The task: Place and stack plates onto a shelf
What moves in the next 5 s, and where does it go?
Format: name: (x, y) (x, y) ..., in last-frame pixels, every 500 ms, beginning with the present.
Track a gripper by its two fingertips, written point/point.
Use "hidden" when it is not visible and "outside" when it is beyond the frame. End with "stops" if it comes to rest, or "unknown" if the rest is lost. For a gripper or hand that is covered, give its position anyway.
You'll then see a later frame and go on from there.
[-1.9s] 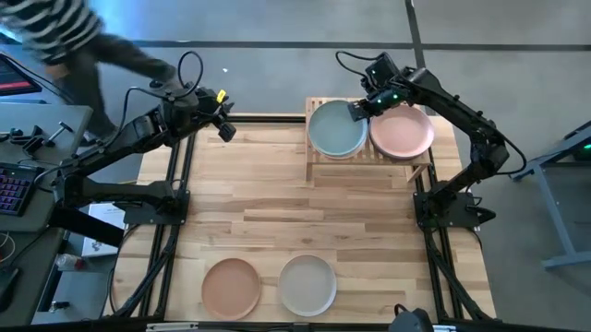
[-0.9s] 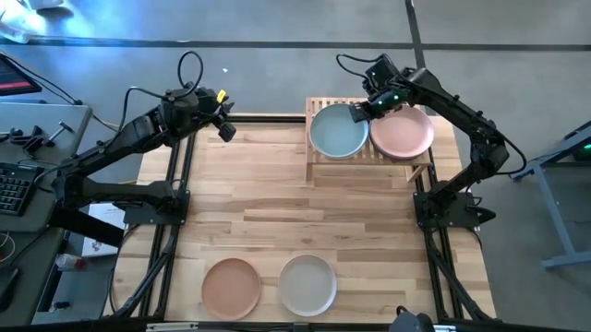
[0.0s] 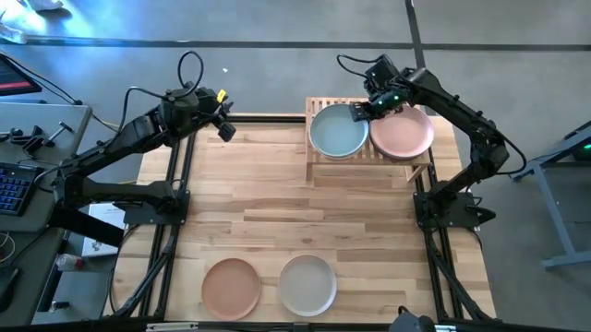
robot's right gripper: (361, 119)/(361, 119) (362, 118)/(362, 118) (362, 118)/(362, 118) (362, 118)/(362, 118) (362, 118)/(362, 118) (358, 120)/(358, 120) (354, 120)/(361, 119) (348, 112)/(354, 110) (326, 144)/(332, 141) (318, 174)/(325, 170) (319, 192)/(326, 188)

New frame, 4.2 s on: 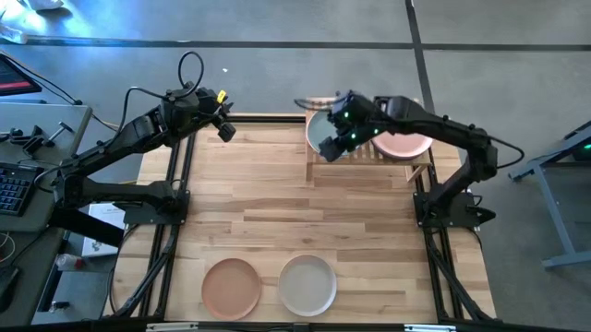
robot's left gripper: (228, 98)/(232, 102) (228, 98)/(232, 102) (228, 97)/(232, 101) (234, 117)/(237, 122) (226, 170)/(227, 174) (224, 194)/(224, 198) (225, 204)/(224, 209) (225, 220)/(224, 225) (226, 243)/(226, 248) (225, 256)/(225, 261) (227, 257)/(228, 262)
robot's right gripper: (322, 154)/(327, 150) (318, 183)/(325, 179) (319, 196)/(327, 192) (321, 196)/(328, 191) (319, 197)/(326, 192) (318, 194)/(325, 189) (320, 180)/(327, 175) (323, 181)/(329, 175) stops

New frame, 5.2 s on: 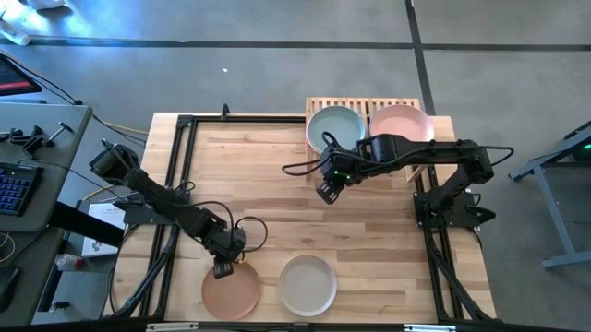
terracotta plate: (231, 289) (231, 289) (232, 288) (233, 267) (245, 229) (253, 204) (257, 188) (259, 176) (259, 169) (260, 175) (262, 177)
robot's left gripper: (229, 257)/(229, 262) (229, 257)/(230, 262) (229, 259)/(229, 259) (227, 243)/(227, 243) (229, 206)/(229, 206) (240, 178)/(240, 178) (244, 160)/(244, 160) (242, 151)/(242, 151) (240, 145)/(240, 145) (246, 153)/(246, 153) (245, 156)/(245, 156)
robot's right gripper: (326, 182)/(332, 176) (326, 183)/(332, 176) (326, 183)/(332, 176) (325, 182)/(331, 176) (317, 181)/(324, 176) (300, 168)/(306, 163) (280, 164)/(285, 157) (276, 157)/(281, 151) (286, 148)/(292, 143) (286, 166)/(293, 162) (289, 170)/(296, 166)

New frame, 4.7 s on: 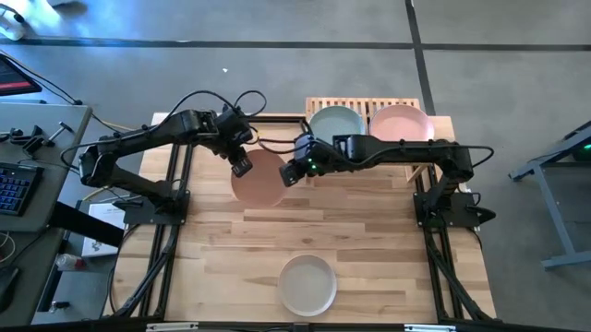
terracotta plate: (260, 178) (263, 177) (265, 176) (267, 177) (270, 178) (273, 179) (277, 180) (292, 162) (315, 130) (331, 115) (334, 120)
robot's left gripper: (245, 156)/(245, 156) (245, 156)/(245, 156) (249, 154)/(249, 155) (252, 155)/(252, 155) (252, 155)/(252, 156) (251, 155)/(254, 158) (249, 155)/(251, 159) (247, 154)/(248, 157) (247, 153)/(249, 157) (246, 145)/(248, 149) (245, 130)/(248, 133)
robot's right gripper: (286, 169)/(293, 165) (289, 171)/(296, 167) (290, 172)/(296, 169) (293, 170)/(294, 170) (293, 171)/(294, 171) (296, 172)/(296, 172) (301, 175)/(301, 175) (316, 155)/(316, 155) (338, 120)/(338, 120) (351, 105)/(351, 105) (352, 108)/(353, 108)

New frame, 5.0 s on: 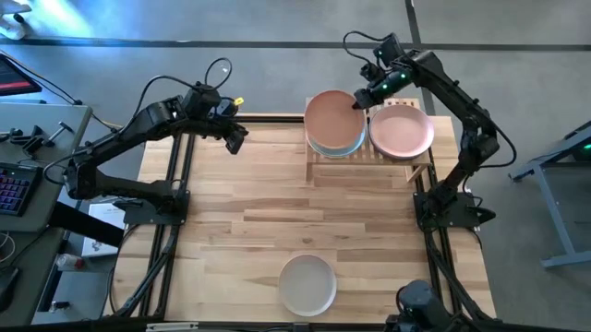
robot's left gripper: (245, 130)/(248, 133) (243, 126)/(246, 128) (242, 125)/(245, 127) (242, 125)/(245, 127) (242, 125)/(245, 127) (243, 126)/(246, 128) (240, 140)/(242, 143) (239, 150)/(242, 153) (241, 155)/(243, 159) stops
robot's right gripper: (352, 108)/(353, 108) (357, 113)/(357, 113) (357, 114)/(357, 114) (357, 115)/(357, 115) (355, 113)/(359, 111) (347, 120)/(351, 119) (326, 146)/(330, 144) (320, 180)/(325, 178) (322, 227)/(326, 223) (325, 257)/(329, 254) (323, 264)/(326, 260)

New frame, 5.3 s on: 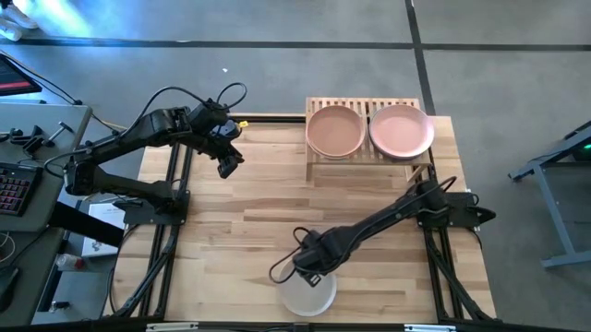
light grey plate: (307, 285) (307, 286) (307, 286) (307, 286) (310, 282) (311, 273) (309, 245) (313, 191) (328, 143) (337, 115) (338, 114)
robot's left gripper: (242, 157)/(243, 160) (242, 157)/(243, 160) (242, 157)/(243, 160) (242, 157)/(243, 160) (242, 157)/(243, 160) (242, 157)/(243, 160) (242, 156)/(244, 160) (242, 156)/(244, 160) (242, 154)/(243, 158) (238, 143)/(240, 146) (236, 140)/(239, 142)
robot's right gripper: (323, 265)/(327, 261) (324, 265)/(327, 262) (325, 266)/(326, 265) (326, 266)/(326, 266) (329, 260)/(329, 260) (330, 253)/(330, 253) (330, 232)/(330, 232) (337, 179)/(337, 179) (359, 121)/(359, 121) (367, 100)/(367, 100) (363, 106)/(363, 106)

